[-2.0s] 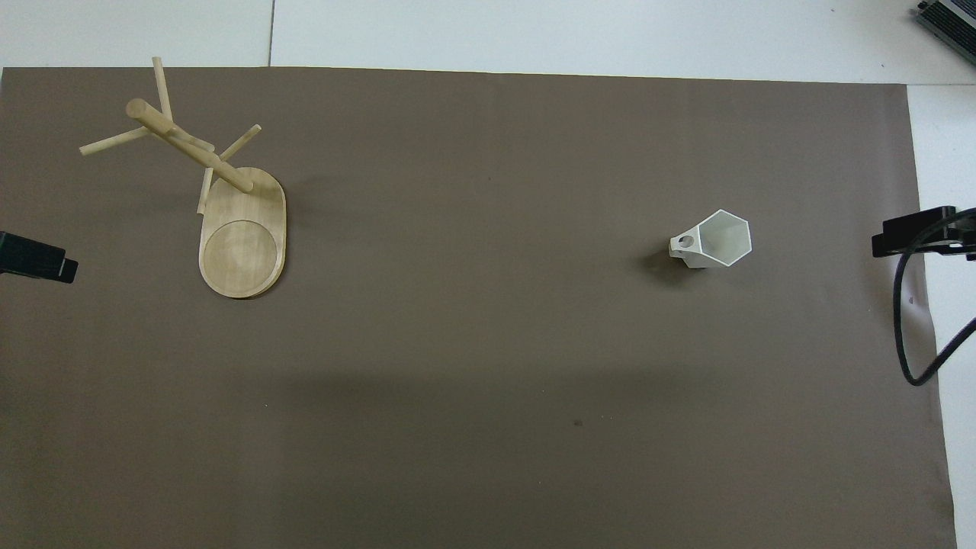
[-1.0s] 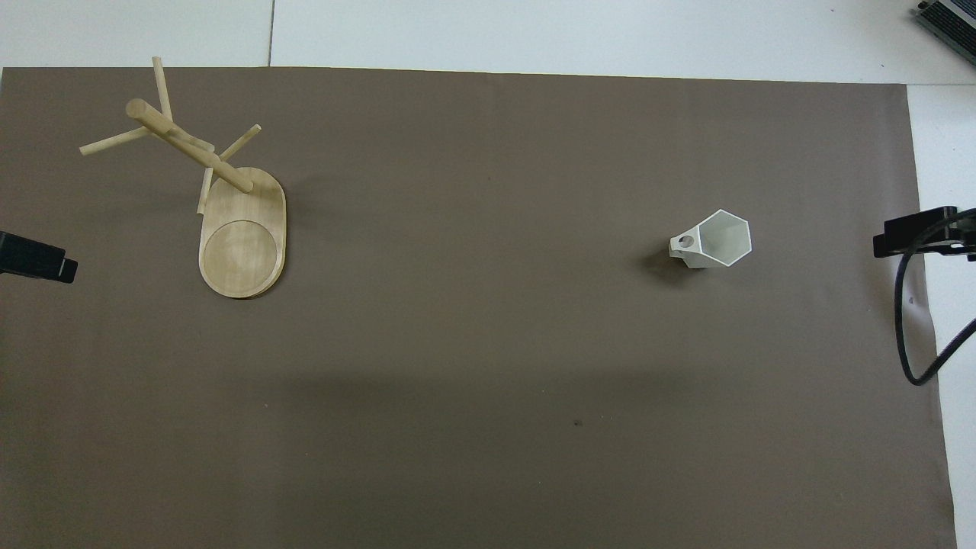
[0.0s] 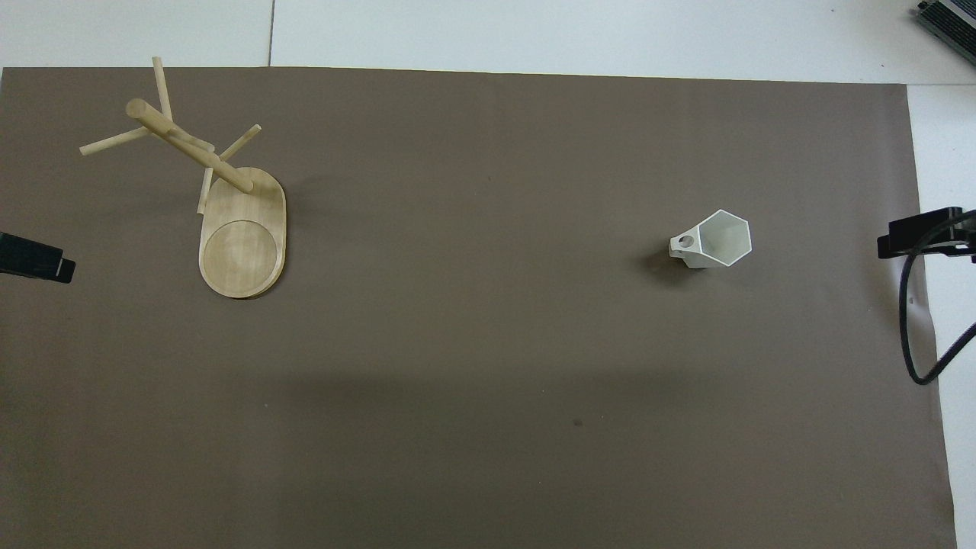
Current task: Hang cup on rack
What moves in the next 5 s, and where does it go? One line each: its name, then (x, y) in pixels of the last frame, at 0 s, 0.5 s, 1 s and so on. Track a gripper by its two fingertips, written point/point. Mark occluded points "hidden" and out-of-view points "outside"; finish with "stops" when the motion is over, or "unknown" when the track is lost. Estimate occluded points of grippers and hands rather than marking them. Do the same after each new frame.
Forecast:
robot's right gripper: outside/(887, 250) outside/(887, 250) outside/(887, 250) (974, 257)/(884, 253) (972, 260)/(883, 256) (972, 260)/(883, 255) (972, 252)/(883, 247) (966, 235)/(878, 231) (907, 248)/(830, 244) (856, 246)/(789, 243) (817, 238)/(757, 236)

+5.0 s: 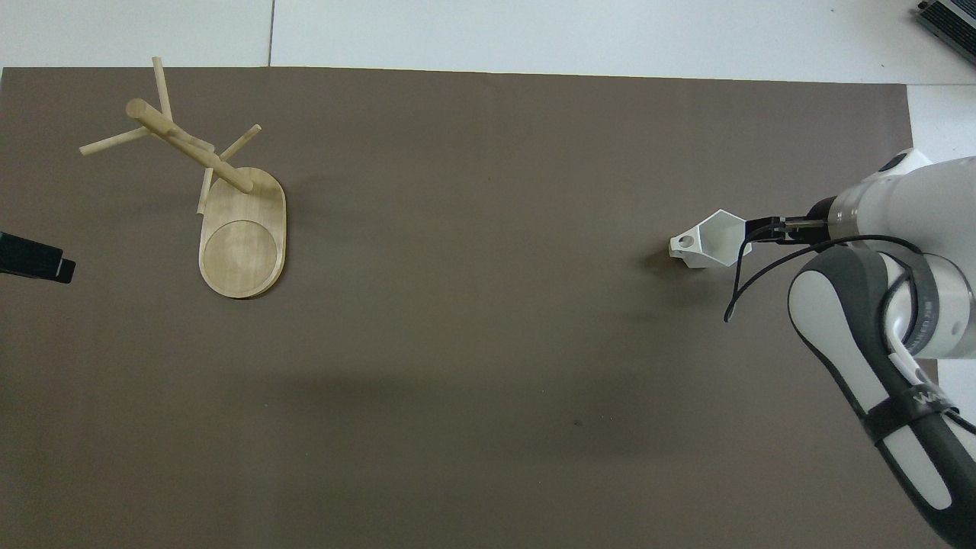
white faceted cup: (714, 241) (714, 241) (714, 241) (714, 241) (714, 241) (715, 241) (721, 231) (727, 226) (732, 230) (707, 229) (646, 244)
robot's right gripper: (819, 238)/(758, 236) (794, 246)/(737, 244) (788, 250)/(733, 247) (778, 250)/(736, 248) (753, 247)/(749, 247) (753, 247)/(749, 247) (760, 238)/(756, 238) (771, 232)/(767, 232) (778, 237)/(773, 237) (766, 238)/(762, 238) (688, 249)/(684, 249)

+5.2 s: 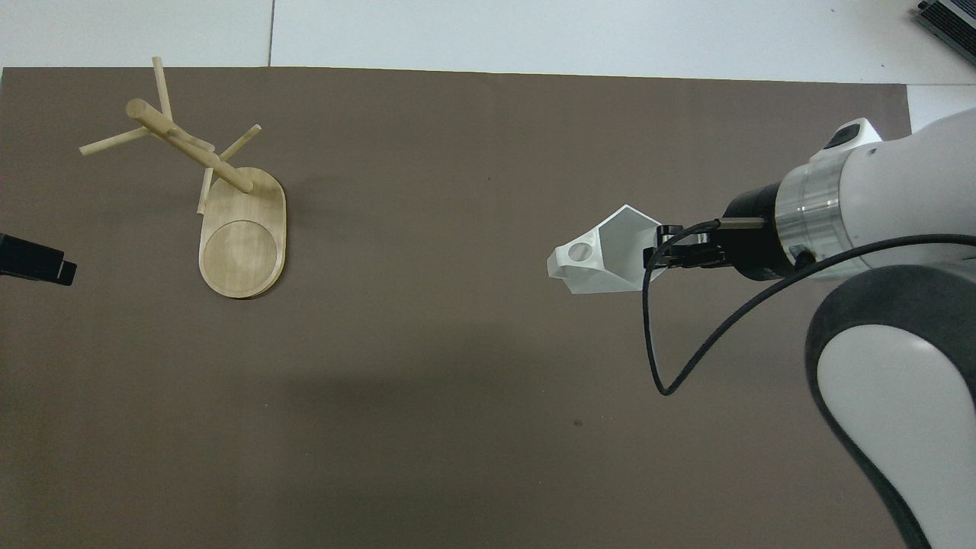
white faceted cup: (613, 253) (526, 259) (451, 265) (396, 253) (356, 247) (346, 249) (331, 258) (321, 268) (318, 270) stops
robot's left gripper: (62, 272)/outside (109, 268)/(18, 271) (193, 232)/(127, 288) (235, 201)/(213, 292) (253, 190)/(257, 280) (264, 194)/(272, 280) (281, 214)/(284, 299) (285, 231)/(284, 318) (285, 237)/(283, 326) (287, 245)/(284, 333) (292, 248)/(289, 339)
robot's right gripper: (656, 260)/(652, 259) (585, 264)/(582, 264) (503, 276)/(499, 275) (450, 268)/(446, 267) (413, 264)/(409, 263) (405, 264)/(401, 263) (390, 273)/(386, 272) (380, 283)/(375, 282) stops

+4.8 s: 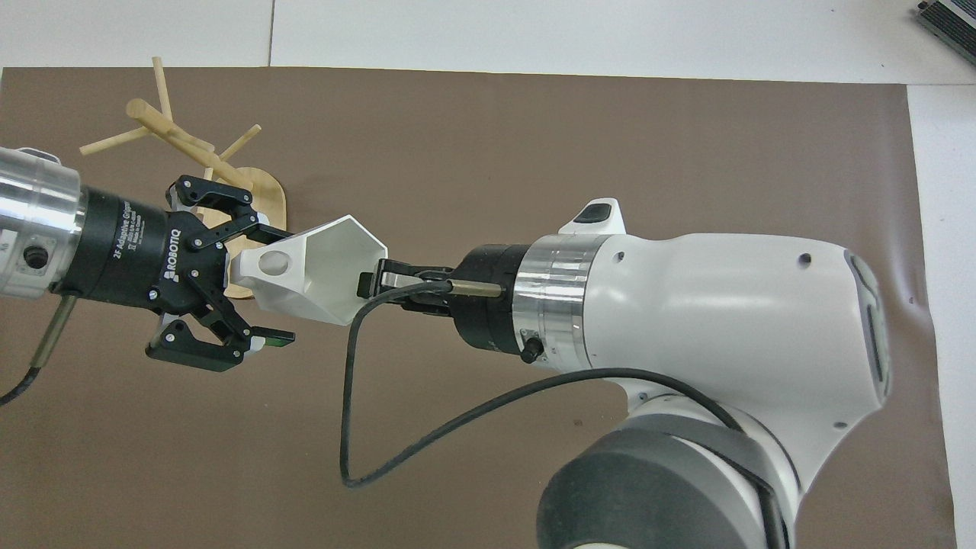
white faceted cup: (316, 271) (310, 278) (308, 280) (304, 275) (298, 256) (293, 240) (294, 221) (285, 201) (271, 190) (255, 179) (247, 169)
robot's left gripper: (288, 245)/(286, 335) (296, 260)/(294, 330) (294, 263)/(292, 333) (289, 266)/(289, 334) (280, 248)/(292, 308) (267, 237)/(290, 287) (272, 223)/(297, 264) (259, 207)/(289, 239) (247, 197)/(279, 224) (231, 187)/(266, 208) (225, 178)/(263, 193)
robot's right gripper: (378, 285)/(373, 284) (378, 285)/(374, 284) (376, 288)/(373, 287) (385, 289)/(364, 285) (418, 295)/(345, 279) (425, 292)/(351, 278) (512, 261)/(443, 260) (633, 226)/(567, 234) (744, 217)/(676, 230) (825, 230)/(754, 237) (875, 248)/(804, 248)

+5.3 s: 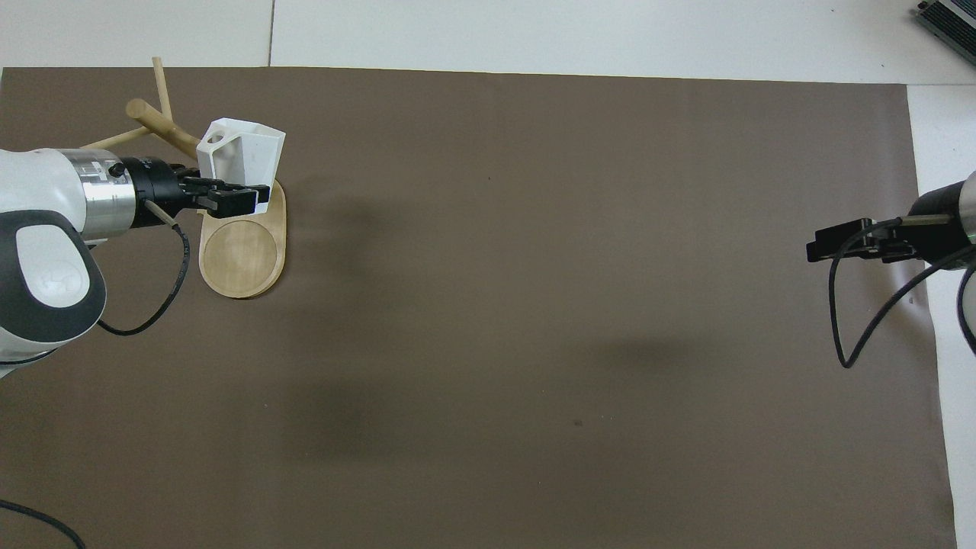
white faceted cup: (242, 165) (237, 164) (221, 161) (215, 157) (217, 159) (221, 163) (215, 164) (212, 164) (217, 152) stops
robot's left gripper: (225, 177)/(262, 191) (218, 178)/(256, 187) (207, 178)/(244, 184) (204, 175)/(242, 176) (206, 176)/(243, 177) (214, 182)/(251, 183) (200, 183)/(236, 182) (200, 184)/(235, 183) (192, 183)/(235, 181) (166, 188)/(210, 195) (152, 189)/(196, 234)
robot's right gripper: (887, 255)/(815, 254) (924, 269)/(848, 266) outside/(896, 268) outside/(922, 266) outside/(915, 262) outside/(921, 265) stops

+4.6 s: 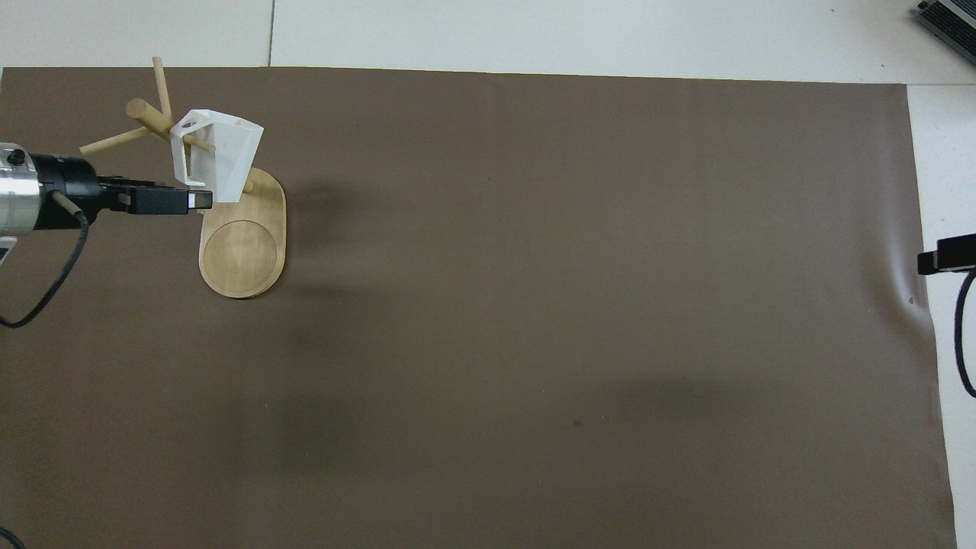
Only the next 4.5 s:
robot's left gripper: (159, 188)/(204, 197) (161, 190)/(203, 240) (180, 187)/(189, 263) (171, 193)/(141, 265) (154, 186)/(89, 235) (122, 235)/(33, 240) (88, 272)/outside (84, 280)/outside (49, 280)/outside (49, 280)/outside

